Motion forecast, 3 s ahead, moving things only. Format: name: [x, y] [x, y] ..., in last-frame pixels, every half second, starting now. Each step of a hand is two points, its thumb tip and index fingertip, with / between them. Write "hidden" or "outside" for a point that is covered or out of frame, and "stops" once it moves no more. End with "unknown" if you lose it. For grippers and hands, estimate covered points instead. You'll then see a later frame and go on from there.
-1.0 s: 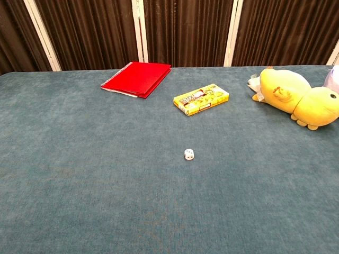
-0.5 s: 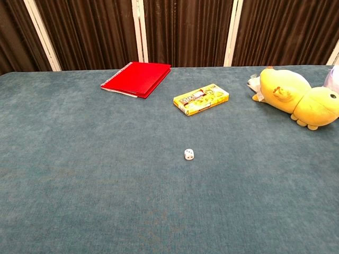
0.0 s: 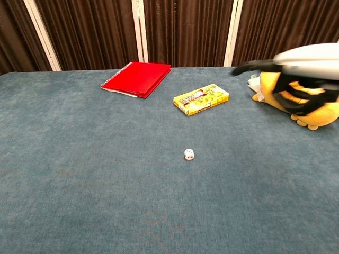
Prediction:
robot hand: [280, 102]/[232, 74] [209, 132]/[173, 121] [211, 157]/[177, 146] [218, 162]/[185, 152] [221, 164]/[187, 155] [220, 165]/[184, 157] [252, 128]/[210, 102]

